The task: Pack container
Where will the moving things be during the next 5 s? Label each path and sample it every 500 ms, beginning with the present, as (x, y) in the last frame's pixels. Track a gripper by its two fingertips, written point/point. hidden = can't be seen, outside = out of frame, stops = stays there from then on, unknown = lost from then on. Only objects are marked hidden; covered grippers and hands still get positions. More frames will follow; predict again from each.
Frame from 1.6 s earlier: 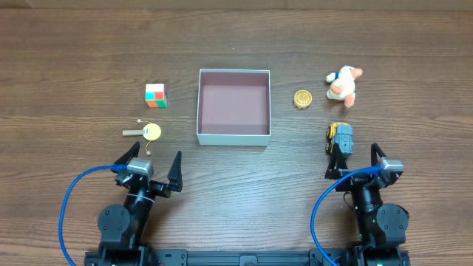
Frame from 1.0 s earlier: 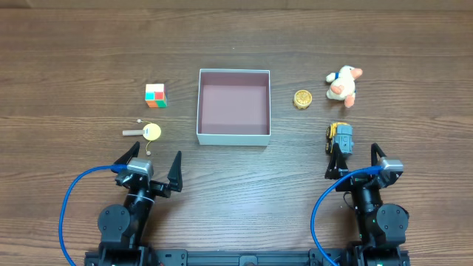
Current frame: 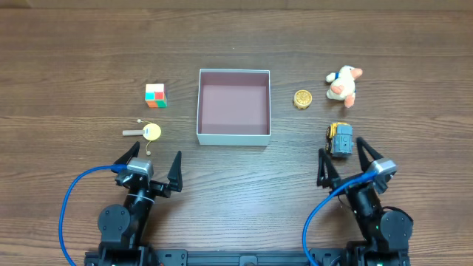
robot's right gripper: (323, 150)/(358, 140) (325, 154)/(364, 138) (326, 123)/(364, 120) (320, 130)/(355, 129) (336, 123)/(371, 128) (334, 132)/(368, 137) (328, 139)/(362, 144) (328, 142)/(360, 146) (326, 145)/(357, 149) (325, 146)/(354, 150) (330, 144)/(353, 147)

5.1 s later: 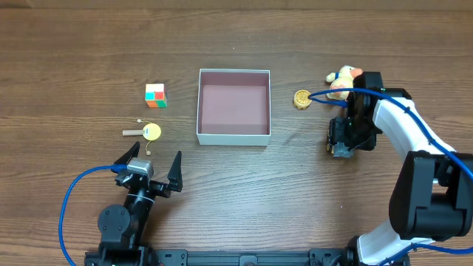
grey and yellow toy truck: (341, 140) (333, 122) (321, 109) (287, 109) (253, 110) (248, 112) (249, 113) stops
robot's right gripper: (332, 144)/(352, 146) (336, 141)/(351, 143) (308, 105)/(325, 104) (245, 106)/(262, 102) (237, 110)/(253, 107) (241, 112)/(257, 109) (243, 117)/(259, 114) (244, 116)/(264, 113) (235, 95)/(269, 90) (291, 50)/(333, 48) (346, 50)/(383, 63)

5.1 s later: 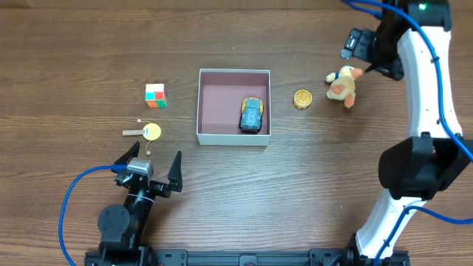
plush duck: (344, 85) (344, 85) (344, 85) (344, 85) (350, 54) (273, 55) (244, 70) (231, 85) (220, 97) (220, 101) (220, 101)
robot's right gripper: (346, 57)/(382, 71) (330, 78)/(362, 89) (326, 85)/(358, 94) (334, 92)/(350, 96) (346, 70)/(355, 72) (267, 58)/(277, 57) (241, 102)/(250, 99) (229, 96)/(251, 89) (234, 86)/(269, 77) (316, 64)/(354, 70) (302, 86)/(337, 91)

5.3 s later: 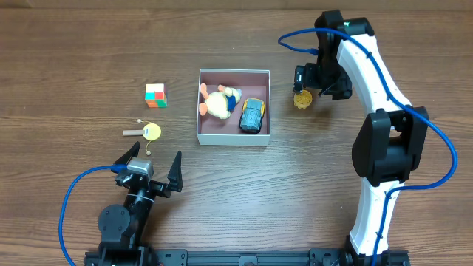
robot's right gripper: (299, 94)/(333, 98) (292, 92)/(326, 92) (290, 98)/(322, 97) (289, 99)/(321, 99) (290, 99)/(321, 99) (290, 101)/(321, 101) (290, 101)/(321, 101) (289, 102)/(320, 102) (289, 101)/(320, 101) (292, 102)/(316, 102) (297, 102)/(316, 103)

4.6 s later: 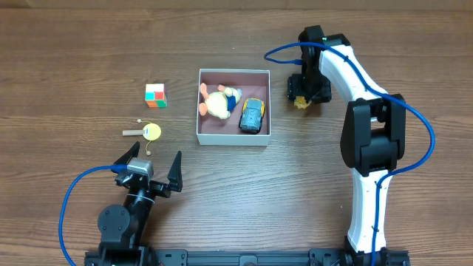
round golden toy: (302, 99) (299, 89) (297, 80) (278, 77) (254, 86) (258, 93) stops
robot's right gripper: (294, 102)/(315, 102) (299, 105)/(315, 105) (303, 91)/(319, 92) (259, 87)/(276, 84) (241, 84)/(260, 79) (253, 75)/(282, 69) (323, 46)/(361, 53) (366, 61)/(408, 78) (347, 83)/(387, 90) (337, 86)/(372, 90) (345, 92)/(382, 97)

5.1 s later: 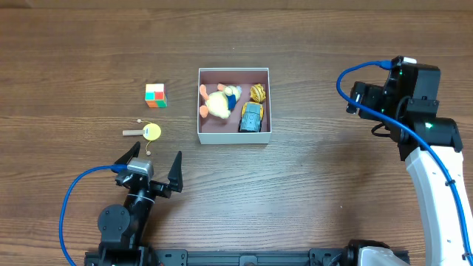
robot's left gripper: (141, 144)/(179, 153) (153, 153)/(188, 165) (138, 146)/(183, 170) (144, 131)/(183, 136) (146, 91)/(182, 89) (140, 91)/(175, 88) (134, 95)/(169, 92) (143, 100)/(176, 96) (142, 105)/(174, 101) (146, 97)/(169, 95) (150, 96)/(165, 95)

